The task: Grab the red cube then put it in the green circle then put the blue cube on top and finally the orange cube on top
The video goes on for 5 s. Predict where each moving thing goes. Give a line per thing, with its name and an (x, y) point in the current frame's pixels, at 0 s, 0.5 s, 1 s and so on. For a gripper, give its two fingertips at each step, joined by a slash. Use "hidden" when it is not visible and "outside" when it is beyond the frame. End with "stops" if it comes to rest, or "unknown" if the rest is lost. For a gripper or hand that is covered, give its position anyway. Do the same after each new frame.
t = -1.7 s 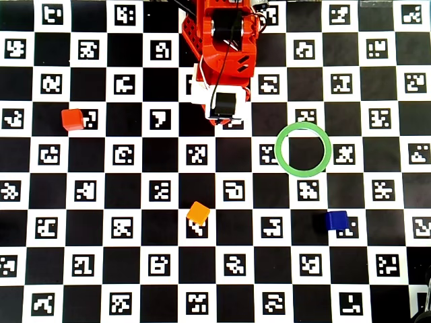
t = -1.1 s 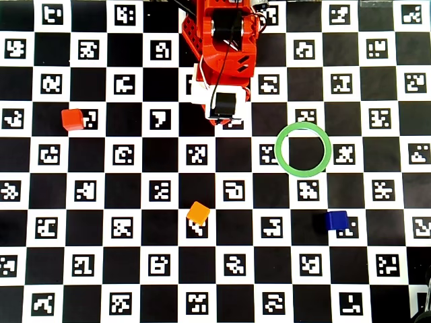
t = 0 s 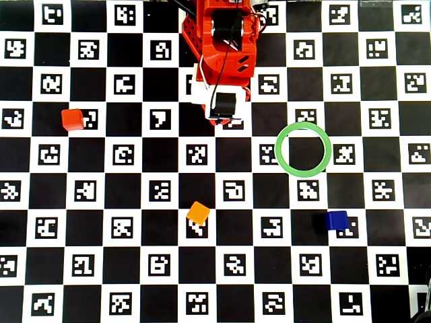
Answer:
red robot gripper: (215, 124)/(221, 124) (215, 124)/(220, 124) (210, 124)/(216, 125) (188, 111)/(192, 124) (124, 96)/(120, 127) (86, 99)/(94, 127) (72, 107)/(80, 137) (71, 110)/(79, 142) (71, 114)/(77, 148) (70, 115)/(77, 148) (72, 115)/(79, 137)

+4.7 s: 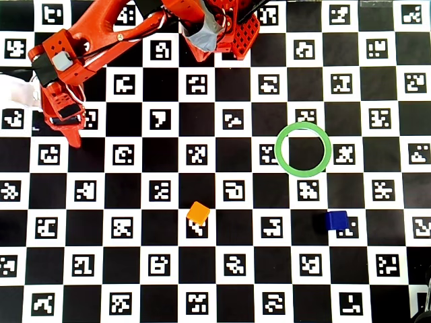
red cube: hidden hidden hidden hidden (241, 141) (290, 142) (298, 144) (305, 147) (308, 148) (306, 148) (304, 148)
red robot gripper: (71, 115)/(77, 146) (73, 114)/(81, 131) (79, 110)/(85, 128) (160, 128)/(161, 146) (244, 133)/(247, 152) (294, 134)/(297, 152) (300, 136)/(303, 155) (307, 138)/(309, 158) (309, 140)/(312, 159) (307, 140)/(310, 159) (305, 139)/(307, 159)

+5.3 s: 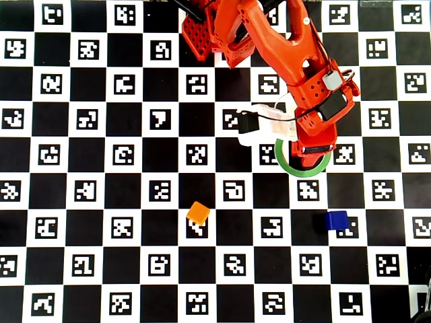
blue cube: (336, 220) (336, 220) (336, 220) (336, 220) (336, 220) (336, 220) (336, 220) (336, 220) (336, 220) (331, 213) (322, 199)
red robot gripper: (303, 139)/(306, 159) (301, 137)/(303, 162) (310, 138)/(315, 168) (333, 154)/(338, 185) (343, 183)/(348, 214) (343, 206)/(348, 237) (339, 210)/(343, 241) (337, 211)/(340, 241) (337, 211)/(340, 234) (332, 205)/(335, 226) (323, 192)/(326, 213)

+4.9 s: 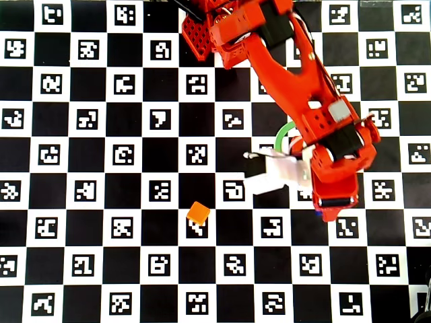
blue cube: (325, 206) (309, 173) (308, 156) (310, 145) (310, 143) stops
red robot gripper: (327, 199)/(329, 219) (311, 165)/(313, 186) (309, 148)/(312, 169) (311, 137)/(314, 158) (311, 134)/(313, 156) (309, 134)/(311, 161) (308, 133)/(309, 165) (302, 137)/(303, 173) (280, 157)/(276, 197) (253, 177)/(245, 218) (218, 196)/(207, 234)

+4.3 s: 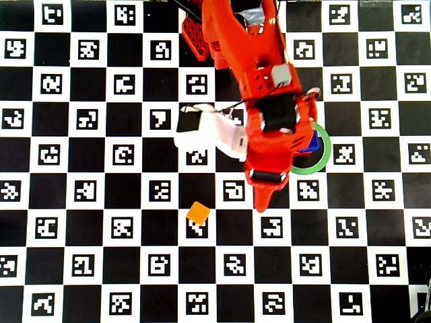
orange cube: (198, 213) hidden hidden hidden hidden hidden hidden hidden (254, 164) (292, 147) (317, 143)
red robot gripper: (267, 170)/(261, 211) (232, 188)/(222, 228) (204, 204)/(192, 242) (203, 206)/(190, 244) (203, 206)/(190, 239) (200, 205)/(189, 234) (201, 204)/(192, 224) (218, 186)/(210, 207) (258, 155)/(252, 175) (295, 138)/(293, 160) (319, 134)/(320, 157)

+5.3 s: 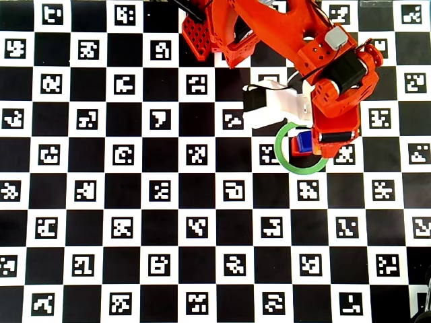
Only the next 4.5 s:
orange cube: (324, 143) (316, 141) (312, 139) stops
red robot gripper: (327, 133)/(329, 156) (319, 132)/(321, 154) (315, 131)/(318, 157) (314, 132)/(316, 168) (272, 135)/(275, 166) (228, 143)/(232, 155) (217, 150)/(222, 151) (221, 136)/(227, 136) (225, 124)/(230, 124) (225, 124)/(230, 124)

